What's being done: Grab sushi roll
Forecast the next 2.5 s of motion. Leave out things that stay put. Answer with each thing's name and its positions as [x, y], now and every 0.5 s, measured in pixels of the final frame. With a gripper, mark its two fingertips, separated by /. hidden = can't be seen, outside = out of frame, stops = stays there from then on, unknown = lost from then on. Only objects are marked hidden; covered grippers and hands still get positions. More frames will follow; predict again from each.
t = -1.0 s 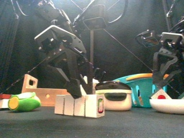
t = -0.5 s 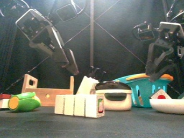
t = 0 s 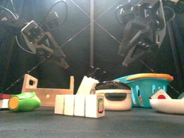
left gripper: [64, 59]/[67, 68] [52, 58]/[55, 69] [48, 58]/[51, 70] [46, 60]/[48, 72] [45, 62]/[47, 73] [44, 63]/[47, 74]
right gripper: [121, 55]/[124, 65] [95, 64]/[102, 74] [77, 76]/[93, 85] [71, 96]/[89, 98] [69, 103]/[85, 101] [72, 103]/[82, 101]

